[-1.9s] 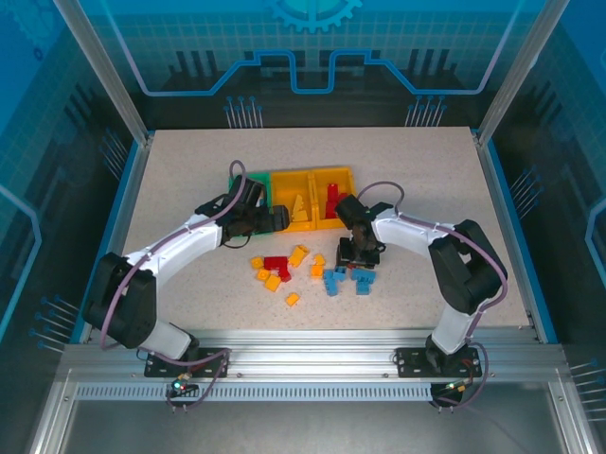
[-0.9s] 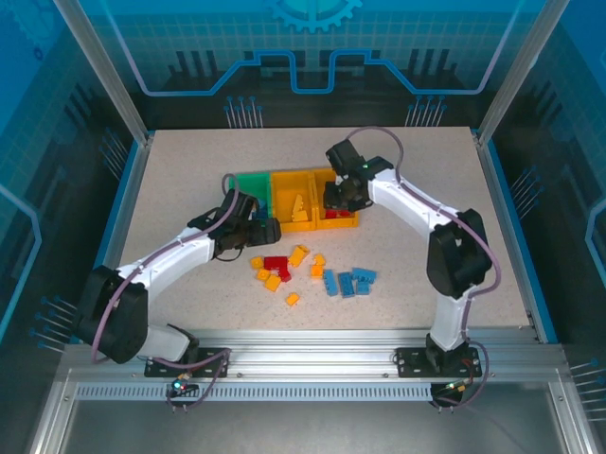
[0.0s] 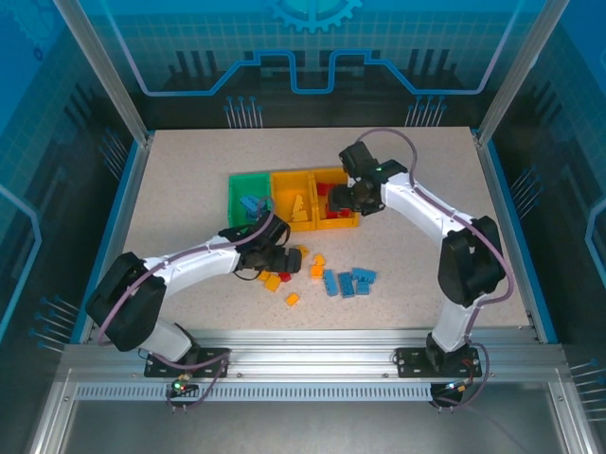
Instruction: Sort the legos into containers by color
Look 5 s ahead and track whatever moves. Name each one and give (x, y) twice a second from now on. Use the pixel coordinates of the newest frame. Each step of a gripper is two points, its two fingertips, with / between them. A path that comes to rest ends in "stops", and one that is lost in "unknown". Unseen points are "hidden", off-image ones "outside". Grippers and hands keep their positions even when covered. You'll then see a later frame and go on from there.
small red lego brick: (284, 274) hidden hidden hidden hidden hidden hidden (331, 204) stops
robot's left gripper: (262, 260)/(293, 263) (275, 265)/(299, 277) (277, 271)/(296, 282) (283, 272)/(295, 279) (292, 262)/(303, 268) (324, 211)/(335, 217) (320, 195)/(336, 201) (307, 194)/(337, 199) (252, 217)/(283, 211) (229, 224)/(259, 214) (226, 226)/(255, 216)
robot's right gripper: (336, 206)/(359, 206) (348, 213)/(372, 214) (355, 209)/(378, 211) (354, 210)/(378, 212) (356, 211)/(379, 213) (364, 214)/(387, 218) (370, 237)/(392, 241) (352, 267)/(372, 258) (356, 275)/(367, 257) (358, 280)/(366, 264) (362, 274)/(365, 269)

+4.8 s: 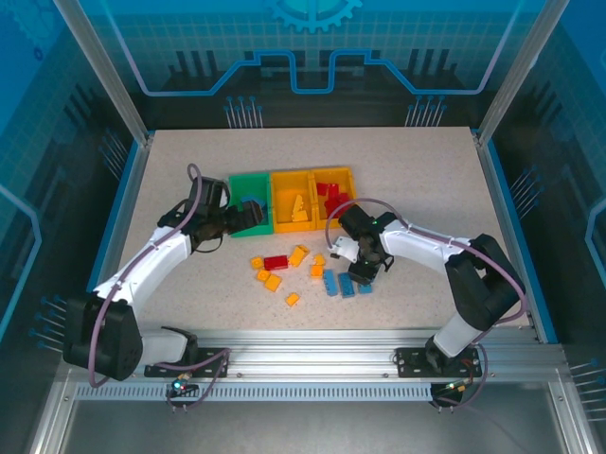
long blue lego brick: hidden hidden (268, 199) (264, 197) (256, 195) stops
small yellow lego brick: (319, 259) (319, 259) (319, 259) (319, 259) (319, 259) (319, 259) (319, 259) (335, 251) (366, 236) stops
small yellow lego brick: (302, 251) (302, 251) (302, 251) (302, 251) (302, 251) (302, 251) (302, 251) (310, 247) (325, 241) stops
larger yellow lego brick: (296, 257) (296, 257) (296, 257) (296, 257) (296, 257) (296, 257) (296, 257) (313, 250) (346, 236) stops
square orange-yellow lego brick: (316, 271) (316, 271) (316, 271) (316, 271) (316, 271) (316, 271) (316, 271) (316, 278) (316, 292) stops
robot's left gripper: (226, 224)/(255, 214) (224, 230)/(253, 220) (207, 247)/(236, 232) (207, 251)/(235, 236) (247, 255)/(278, 249) (259, 263)/(289, 262) (262, 261)/(289, 261) (268, 260)/(286, 259) (268, 259)/(286, 259) (269, 256)/(293, 256) (268, 263)/(300, 264)
robot's right gripper: (359, 277)/(364, 268) (354, 259)/(358, 253) (285, 194)/(289, 193) (257, 190)/(266, 190) (258, 194)/(276, 196) (338, 201)/(366, 206) (365, 251)/(396, 257) (369, 265)/(401, 270) (369, 271)/(400, 276) stops

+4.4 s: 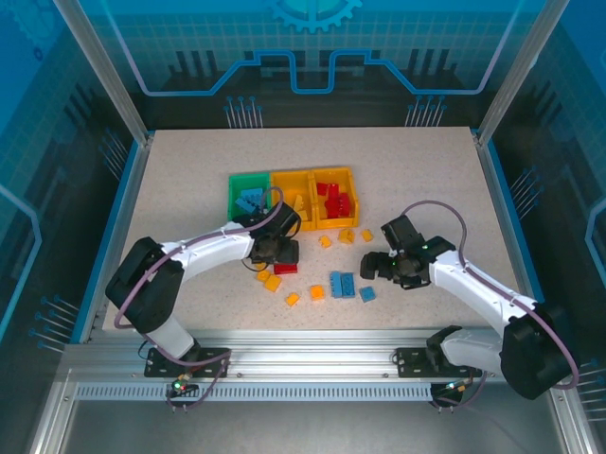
long red lego brick: (285, 268) (286, 267) (287, 267) hidden hidden hidden (329, 198) stops
small blue lego brick: (367, 294) (367, 294) (367, 294) (367, 294) (367, 294) hidden hidden hidden (261, 197) (259, 200) (258, 202)
robot's left gripper: (267, 256)/(290, 256) (269, 262)/(300, 262) (273, 267)/(298, 268) (289, 247)/(310, 248) (316, 179)/(336, 179) (316, 179)/(343, 179) (297, 178)/(329, 177) (222, 225)/(253, 215) (218, 255)/(248, 242) (235, 268)/(265, 257) (244, 266)/(272, 255)
robot's right gripper: (367, 271)/(399, 276) (366, 274)/(397, 279) (367, 276)/(398, 281) (368, 283)/(399, 289) (363, 292)/(391, 294) (361, 296)/(384, 294) (368, 291)/(378, 290) (293, 221)/(301, 221) (256, 196)/(264, 197) (250, 200)/(270, 202) (297, 200)/(321, 200)

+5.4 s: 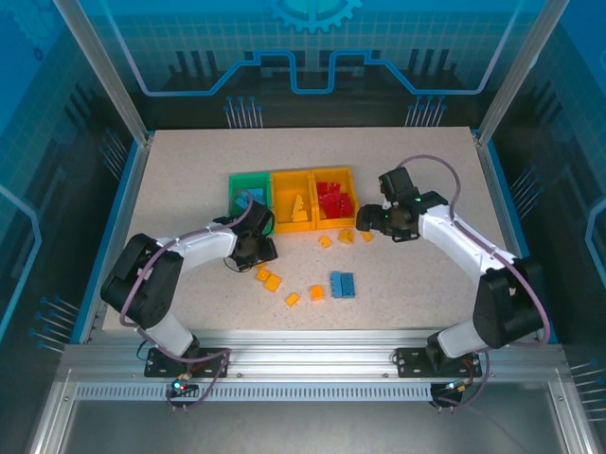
small yellow lego brick: (259, 262) (262, 261) hidden hidden hidden hidden (287, 208) stops
small yellow lego brick: (366, 236) (366, 236) hidden hidden hidden hidden hidden (286, 199) stops
robot's left gripper: (252, 262)/(270, 256) (257, 259)/(269, 256) (277, 213)/(288, 210) (285, 194)/(300, 191) (272, 200)/(302, 194) (253, 223)/(285, 217) (249, 243)/(280, 239) (253, 245)/(284, 240) (244, 256)/(276, 250) (238, 260)/(270, 255) (236, 260)/(268, 255)
robot's right gripper: (363, 223)/(390, 228) (378, 236)/(405, 242) (371, 246)/(397, 248) (363, 238)/(385, 237) (365, 238)/(374, 237) (331, 212)/(337, 212) (290, 197)/(303, 199) (300, 213)/(317, 212) (319, 246)/(335, 240) (317, 247)/(334, 240) (320, 244)/(325, 241)

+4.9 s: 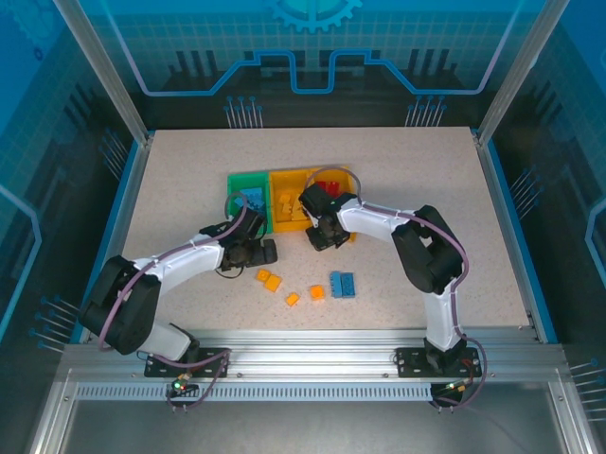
long blue lego brick: (336, 284) (336, 284) (336, 284) (336, 284) (336, 284) (336, 284) (336, 284) (335, 285) (331, 285) (329, 285) (300, 243)
robot's left gripper: (236, 260)/(268, 255) (235, 262)/(267, 256) (235, 263)/(267, 257) (247, 262)/(279, 260) (294, 260)/(326, 262) (314, 271)/(343, 274) (318, 276)/(342, 279) (322, 277)/(340, 278) (322, 278)/(336, 280) (325, 276)/(335, 277) (301, 241)/(311, 242)
robot's right gripper: (320, 243)/(326, 240) (298, 220)/(304, 218) (281, 196)/(301, 195) (322, 223)/(347, 219) (372, 262)/(399, 264) (386, 264)/(412, 270) (386, 265)/(413, 271) (386, 265)/(413, 271) (386, 265)/(413, 271) (384, 266)/(410, 272) (363, 279)/(389, 280)

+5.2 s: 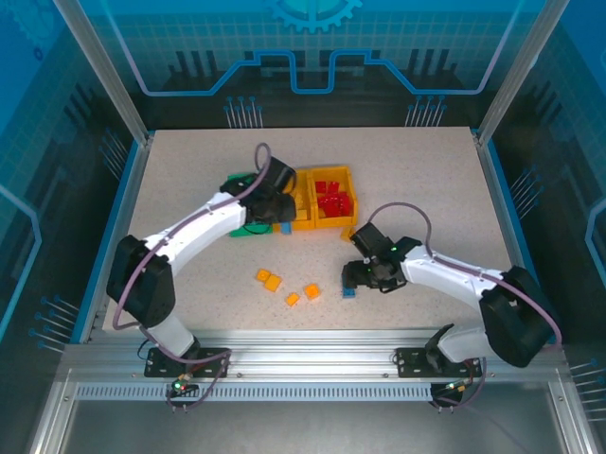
long blue lego brick: (285, 222) (270, 213) (256, 204) (256, 204) (256, 204) (256, 205) stops
long blue lego brick: (347, 285) (347, 283) (346, 281) (312, 250) (278, 219) (252, 196) (257, 203) stops
robot's left gripper: (278, 214)/(288, 212) (241, 192)/(251, 189) (235, 196)/(254, 190) (216, 203)/(246, 190) (204, 240)/(232, 224) (217, 250)/(245, 235) (224, 259)/(253, 245) stops
robot's right gripper: (350, 280)/(376, 280) (335, 281)/(357, 279) (339, 276)/(348, 275) (285, 218)/(294, 218) (252, 195)/(260, 196) (241, 188)/(260, 192) (285, 208)/(312, 203) (343, 246)/(371, 243) (338, 239)/(365, 238) (342, 235)/(360, 235) (341, 236)/(355, 236)

